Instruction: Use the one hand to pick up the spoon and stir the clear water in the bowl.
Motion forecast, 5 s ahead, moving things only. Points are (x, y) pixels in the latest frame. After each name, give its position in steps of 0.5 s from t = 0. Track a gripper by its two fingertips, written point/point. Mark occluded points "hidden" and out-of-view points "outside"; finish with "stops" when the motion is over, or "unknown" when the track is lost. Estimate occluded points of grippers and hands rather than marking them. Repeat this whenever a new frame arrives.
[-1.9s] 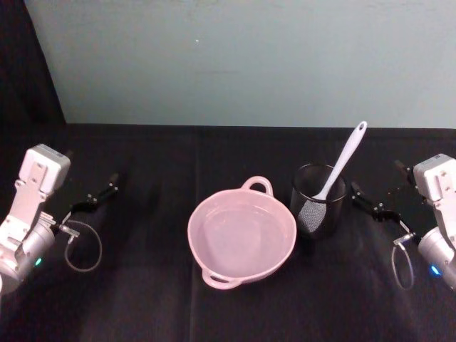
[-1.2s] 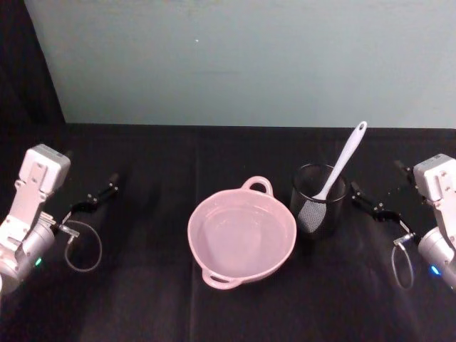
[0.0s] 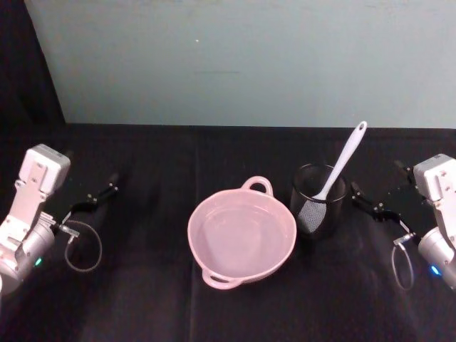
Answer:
white spatula spoon: (332, 179) (332, 179) (332, 179) (332, 179) (332, 179) (332, 179) (331, 180) (331, 171) (333, 148) (334, 125) (334, 121)
robot's right gripper: (356, 188)/(396, 167) (355, 188)/(396, 167) (370, 190)/(412, 173) (351, 166)/(381, 166) (336, 137)/(354, 146) (332, 133)/(347, 141) (340, 136)/(349, 140) (347, 126)/(350, 126) (338, 87)/(342, 85) (336, 73)/(341, 70) (337, 74)/(341, 71)

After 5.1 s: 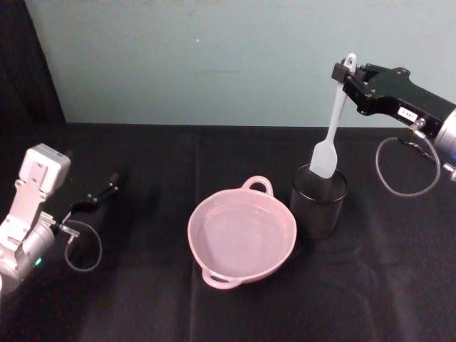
white spatula spoon: (334, 121) (323, 123) (286, 148) (248, 174) (223, 191) (247, 177) (246, 191) (221, 193) (249, 177) (253, 188) (235, 199)
robot's right gripper: (337, 74)/(341, 71) (326, 76)/(330, 73) (244, 113)/(248, 109) (217, 162)/(221, 157) (210, 153)/(214, 149) (246, 134)/(250, 130) (233, 161)/(236, 157) (204, 160)/(207, 156) (245, 134)/(249, 130) (259, 143)/(263, 139) (222, 167)/(226, 163)

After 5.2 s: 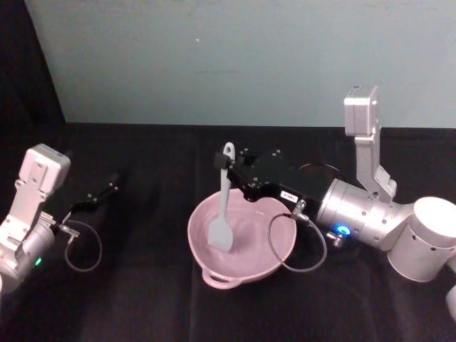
white spatula spoon: (224, 202) (247, 179) (262, 181) (232, 200) (235, 190) (259, 181) (245, 195) (226, 199) (244, 180) (250, 185) (231, 197)
robot's right gripper: (218, 161)/(222, 157) (239, 139)/(243, 136) (255, 142)/(259, 139) (215, 170)/(219, 165) (224, 149)/(228, 145) (261, 136)/(265, 132) (232, 166)/(235, 162) (209, 166)/(212, 162) (240, 137)/(244, 134) (252, 141)/(256, 138) (218, 164)/(222, 160)

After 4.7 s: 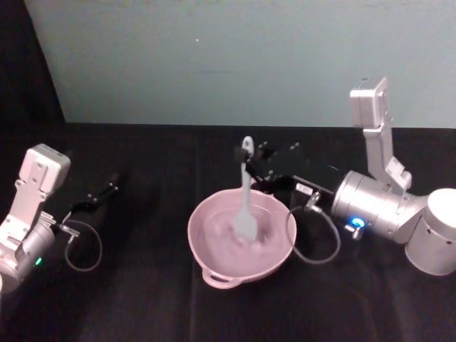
white spatula spoon: (246, 193) (221, 200) (245, 188) (259, 183) (233, 201) (221, 197) (243, 188) (248, 186) (228, 196) (228, 183) (271, 144)
robot's right gripper: (239, 154)/(243, 150) (214, 160)/(218, 156) (241, 139)/(245, 136) (258, 142)/(262, 138) (218, 170)/(221, 165) (210, 157)/(214, 153) (246, 143)/(250, 139) (233, 161)/(237, 156) (200, 180)/(204, 175) (216, 148)/(220, 143) (264, 90)/(269, 86)

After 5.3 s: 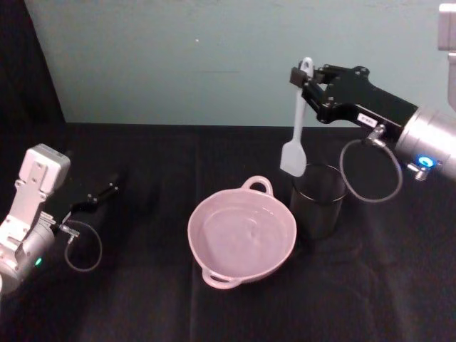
white spatula spoon: (298, 122) (313, 137) (319, 157) (320, 175) (327, 176) (333, 177) stops
robot's right gripper: (296, 78)/(300, 74) (318, 89)/(322, 86) (322, 116)/(326, 114) (326, 131)/(330, 129) (329, 136)/(344, 133) (329, 147)/(354, 143) (342, 158)/(374, 147) (371, 168)/(408, 150) (364, 182)/(401, 165) stops

